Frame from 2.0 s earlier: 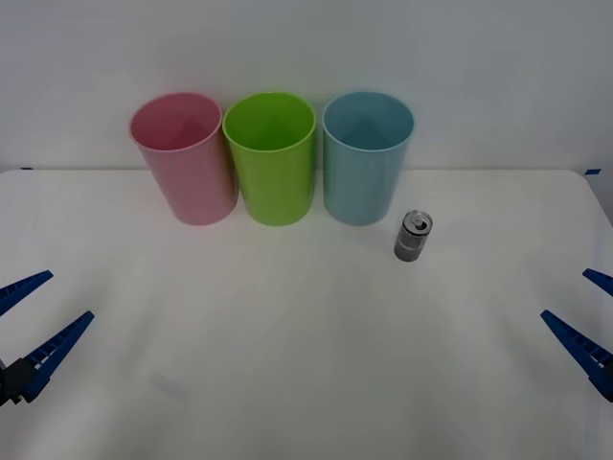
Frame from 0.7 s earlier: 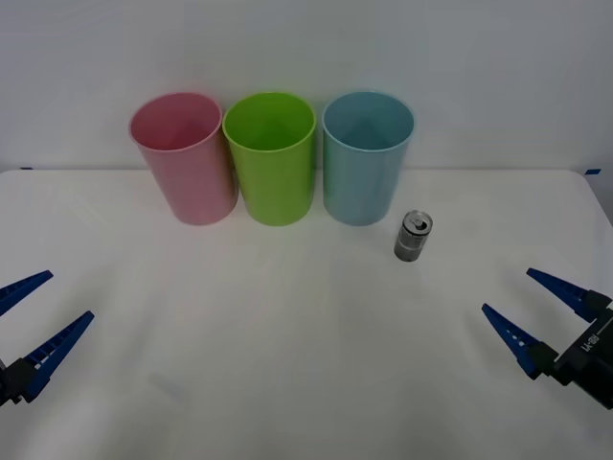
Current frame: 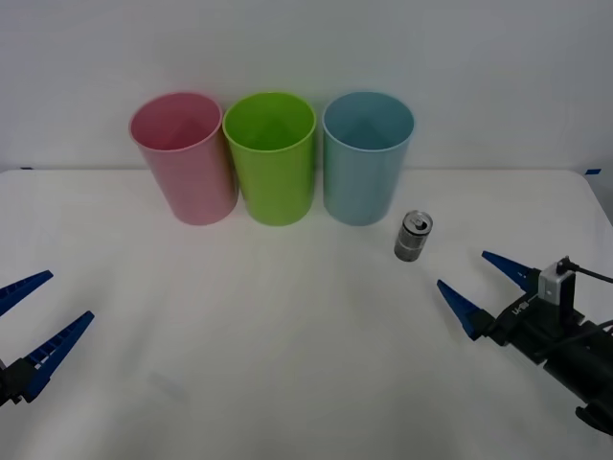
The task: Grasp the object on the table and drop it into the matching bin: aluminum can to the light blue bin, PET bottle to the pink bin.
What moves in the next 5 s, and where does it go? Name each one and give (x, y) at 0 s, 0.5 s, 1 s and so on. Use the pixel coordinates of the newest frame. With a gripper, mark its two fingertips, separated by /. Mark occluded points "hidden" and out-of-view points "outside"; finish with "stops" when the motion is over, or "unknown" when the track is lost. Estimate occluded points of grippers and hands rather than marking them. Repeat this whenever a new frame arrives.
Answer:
silver and black aluminum can: (413, 236) (413, 236) (413, 236) (413, 236) (413, 236) (407, 237) (406, 238) (416, 239) (427, 223) (436, 183) (432, 135)
robot's right gripper: (443, 281)/(485, 255) (418, 263)/(460, 241) (398, 252)/(441, 232) (379, 243)/(422, 225) (373, 242)/(416, 223) (385, 236)/(405, 227) (393, 231)/(395, 230) (404, 233)/(407, 232) (408, 214)/(411, 212) (418, 173)/(421, 171) (412, 116)/(416, 115)

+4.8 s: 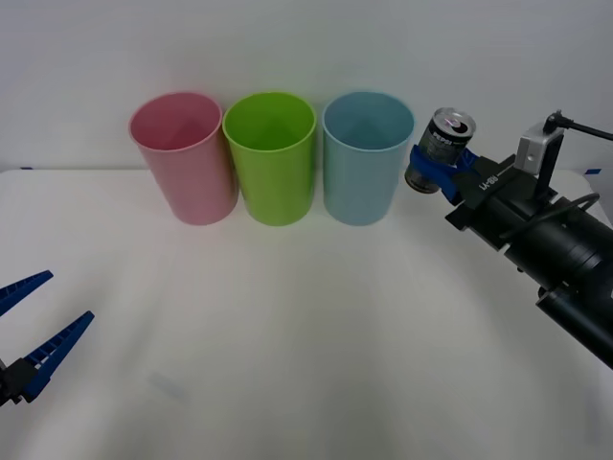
silver and black aluminum can: (440, 150) (420, 113) (400, 79) (380, 71) (370, 104) (359, 157) hidden hidden hidden hidden hidden
robot's right gripper: (418, 139)/(421, 137) (401, 92)/(404, 91) (385, 69)/(388, 68) (365, 64)/(368, 64) (358, 65)/(368, 63) (336, 73)/(386, 58) (354, 87)/(405, 67) (390, 135)/(442, 108) (427, 205)/(480, 169) (462, 249)/(517, 211) (483, 275)/(537, 240)

